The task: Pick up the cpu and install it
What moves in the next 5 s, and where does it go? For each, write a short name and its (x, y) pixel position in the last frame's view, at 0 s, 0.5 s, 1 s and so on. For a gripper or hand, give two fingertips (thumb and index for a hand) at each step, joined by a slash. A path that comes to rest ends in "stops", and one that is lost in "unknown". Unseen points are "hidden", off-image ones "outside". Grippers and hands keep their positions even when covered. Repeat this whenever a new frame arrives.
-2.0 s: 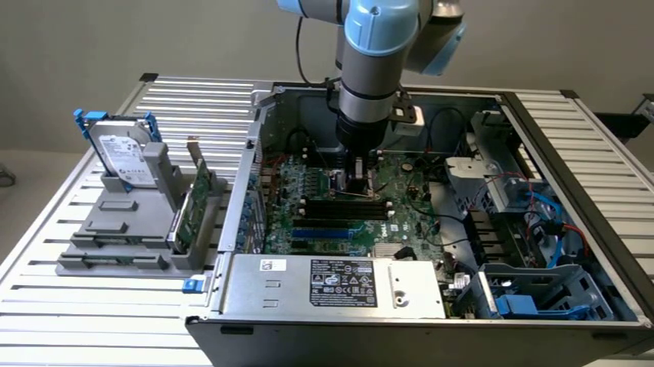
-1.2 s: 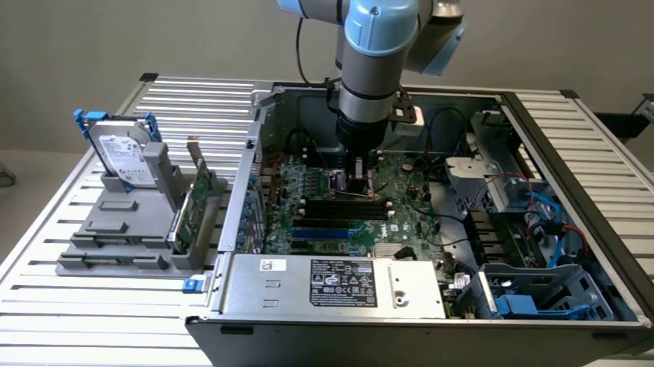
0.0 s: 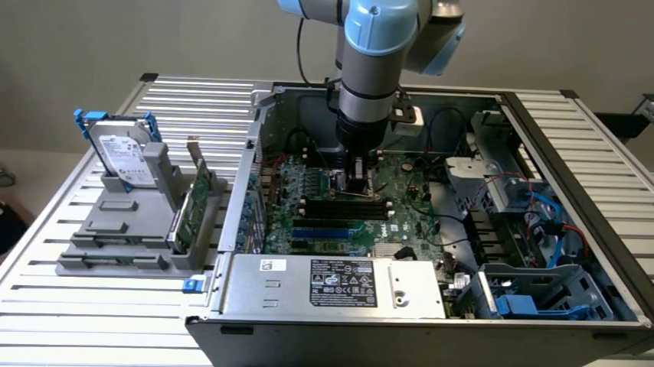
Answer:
human hand on the right: outside outside outside outside outside (317, 46)/(310, 52) (367, 50)/(360, 57) (429, 56)/(422, 64) (491, 62)/(485, 70) (581, 58)/(575, 66) (634, 56)/(627, 64)

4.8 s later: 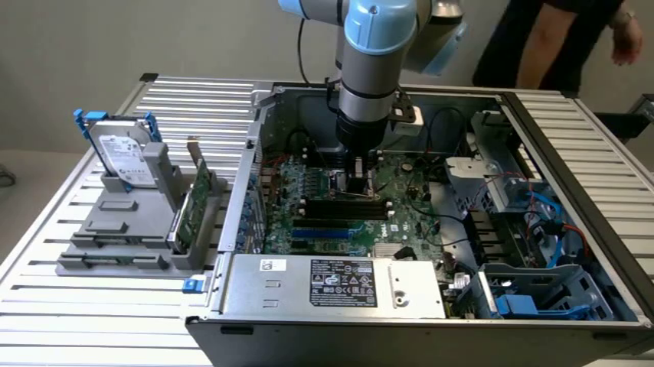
gripper: (351, 194)/(350, 172) (352, 194)/(350, 171) (352, 192)/(350, 170) (352, 190)/(351, 167) (352, 187)/(351, 165) (353, 184)/(352, 161) (354, 178)/(353, 156) (358, 174)/(357, 152) (365, 170)/(363, 150) (371, 164)/(370, 151) (380, 157)/(380, 155)

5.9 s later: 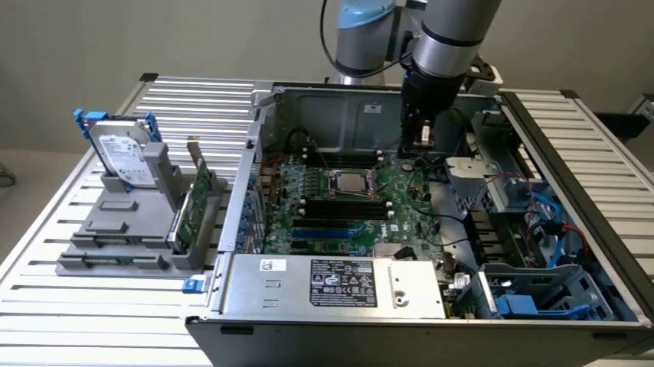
metal CPU socket retention plate: (380, 175) (380, 175) (380, 175) (380, 175) (380, 175) (380, 175) (377, 173) (373, 170) (365, 172) (353, 180) (350, 181)
gripper: (404, 156)/(404, 156) (415, 157)/(414, 157) (414, 161)/(414, 161) (413, 164)/(413, 164) (410, 165)/(410, 165) (406, 165)/(406, 165) (397, 164)/(397, 164) (387, 163)/(387, 163) (379, 162)/(379, 161) (373, 163)/(373, 162) (364, 164)/(364, 164)

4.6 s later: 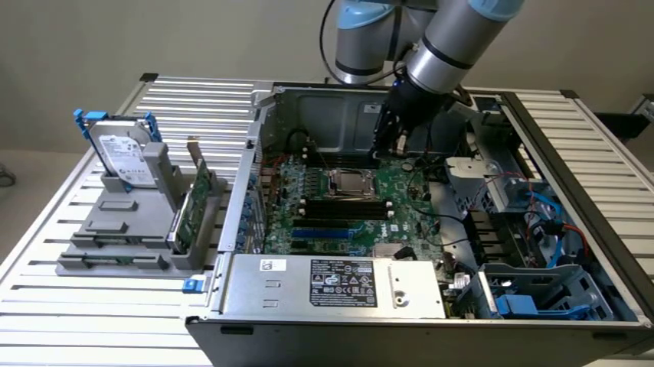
gripper: (371, 163)/(371, 163) (363, 164)/(363, 164) (355, 165)/(355, 165) (349, 165)/(349, 165) (346, 167)/(346, 167) (343, 170)/(343, 170) (339, 173)/(339, 173) (335, 175)/(335, 174) stops

